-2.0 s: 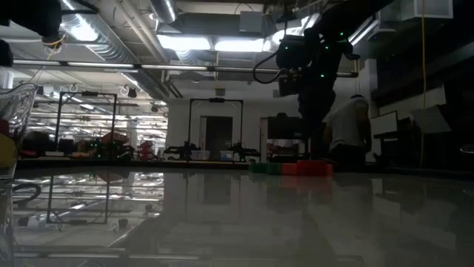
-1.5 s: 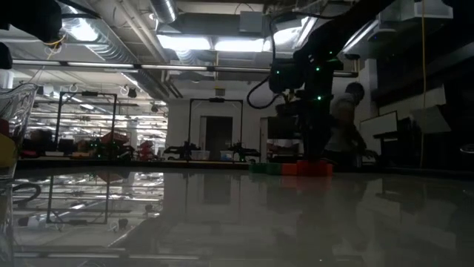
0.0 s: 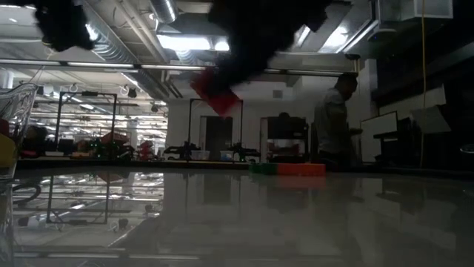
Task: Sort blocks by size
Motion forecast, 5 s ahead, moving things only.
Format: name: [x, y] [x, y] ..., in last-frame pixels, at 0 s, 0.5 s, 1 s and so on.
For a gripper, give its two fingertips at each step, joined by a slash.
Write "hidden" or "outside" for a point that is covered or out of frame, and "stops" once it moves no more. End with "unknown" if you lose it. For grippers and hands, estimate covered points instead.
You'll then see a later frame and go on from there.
red block: [216, 93] [172, 31] [169, 30] [158, 26] [148, 22] [116, 19] hidden hidden hidden hidden hidden
large orange block: [304, 169] [304, 169] [304, 169] [304, 169] [304, 169] [304, 169] [304, 169] [304, 169] [304, 169] [309, 170] [295, 163]
robot's left gripper: [86, 47]/[71, 21] [143, 36]/[135, 22] [170, 50]/[167, 42] [178, 43]/[177, 36] [170, 40]/[169, 37] [134, 47]/[130, 41] outside outside outside outside outside
robot's right gripper: [210, 94]/[207, 98] [153, 3]/[154, 11] outside/[152, 6] outside [151, 1]/[154, 9] [177, 24]/[181, 31] [254, 108]/[253, 109] [281, 142]/[281, 141] [302, 158]/[300, 156] [306, 170]/[304, 167] [302, 170]/[301, 171]

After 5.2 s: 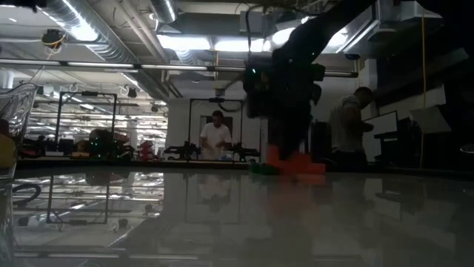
large orange block: [290, 160] [219, 101] [187, 54] [188, 49] [189, 46] [187, 46] hidden hidden hidden hidden hidden
small orange block: [284, 169] [284, 169] [284, 169] [284, 169] [284, 169] [284, 169] [284, 169] [284, 169] [284, 169] [290, 169] [297, 168]
robot's left gripper: outside outside [180, 0]/outside [191, 28]/[170, 25] [191, 39]/[171, 35] [183, 37]/[173, 36] [149, 11]/[137, 4] outside outside outside outside
robot's right gripper: [285, 157]/[282, 165] [208, 92]/[199, 107] [168, 24]/[162, 50] [173, 14]/[166, 44] [172, 9]/[165, 39] [162, 11]/[157, 45] [167, 14]/[162, 52] [217, 109]/[222, 120] [243, 129]/[250, 134] [251, 136]/[259, 136] [257, 164]/[271, 161]

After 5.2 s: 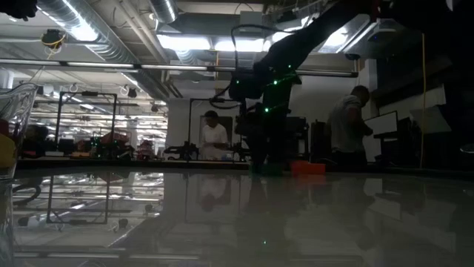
small green block: [271, 170] [274, 171] [275, 171] [285, 172] [302, 174] [302, 174] [302, 174] [297, 172] [269, 163] [220, 136] [155, 84]
small orange block: [300, 168] [315, 171] stops
robot's left gripper: outside outside outside outside outside outside outside outside outside [29, 62]/[22, 42] [99, 58]/[109, 42]
robot's right gripper: [255, 169]/[269, 168] [248, 171]/[261, 171] [245, 158]/[258, 157] [261, 159]/[281, 157] [251, 159]/[276, 161] [276, 157]/[279, 161] [323, 154]/[294, 156] [321, 167]/[291, 164] [309, 178]/[290, 173] [217, 142]/[212, 137] [134, 61]/[141, 61]

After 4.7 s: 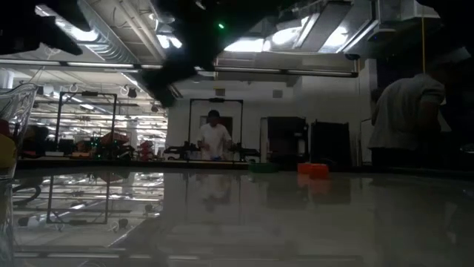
small green block: [159, 88] [152, 80] [156, 85] [162, 91] [169, 98] [168, 98] [169, 97] [172, 98] [174, 97] hidden hidden
robot's left gripper: [80, 51]/[86, 31] [113, 62]/[124, 47] [139, 69]/[151, 56] [155, 74]/[166, 61] [155, 79]/[167, 66] [158, 83]/[170, 70] [158, 92]/[171, 80] [162, 91]/[167, 86] [160, 80]/[165, 75] outside outside
robot's right gripper: [154, 88]/[157, 86] [138, 67]/[145, 69] [145, 76]/[153, 78] [152, 85]/[160, 87] [155, 88]/[163, 91] [155, 88]/[163, 91] [156, 87]/[165, 89] [156, 89]/[164, 90] [153, 84]/[167, 88] [253, 100]/[247, 99] [320, 131]/[304, 127]

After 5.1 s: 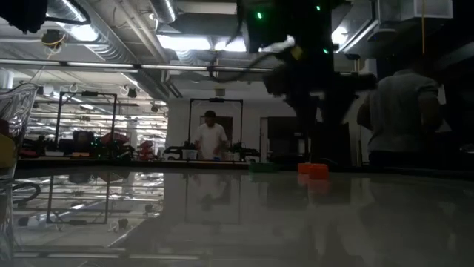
small orange block: [318, 171] [318, 171] [318, 171] [245, 132] [168, 86] [169, 81] [187, 104] [184, 102] [181, 100] [178, 101] [159, 95]
robot's left gripper: outside outside outside outside [86, 58]/[99, 38] [141, 75]/[155, 56] [151, 83]/[165, 66] [170, 95]/[185, 79] [179, 100]/[192, 85] [179, 98]/[185, 91] [149, 81]/[154, 73]
robot's right gripper: [327, 135]/[308, 131] [336, 162]/[314, 155] [333, 177]/[311, 172] [294, 171]/[284, 170] [152, 74]/[154, 72] [152, 64]/[159, 63] [178, 99]/[185, 98] [176, 98]/[183, 97] [170, 92]/[177, 92] [169, 92]/[177, 93] [174, 88]/[183, 85]

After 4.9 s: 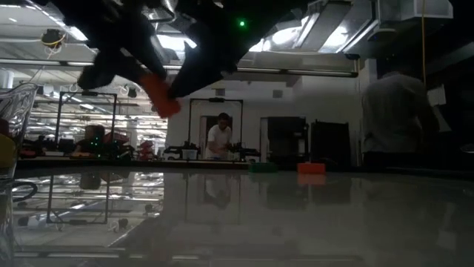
long green block: [263, 168] [263, 168] [263, 168] [263, 168] [264, 168] [230, 168] [179, 171] stops
robot's left gripper: [162, 90]/[168, 83] outside outside outside outside [43, 55]/[54, 26] [104, 74]/[117, 56] [102, 90]/[116, 74] stops
robot's right gripper: [168, 90]/[179, 89] [214, 108]/[218, 101] [247, 131]/[248, 129] [264, 161]/[263, 157] [268, 173]/[265, 169] [240, 171]/[239, 169] [156, 107]/[160, 107] [165, 109]/[166, 108] [178, 135]/[183, 133] [178, 154]/[181, 150] [186, 168]/[189, 163]

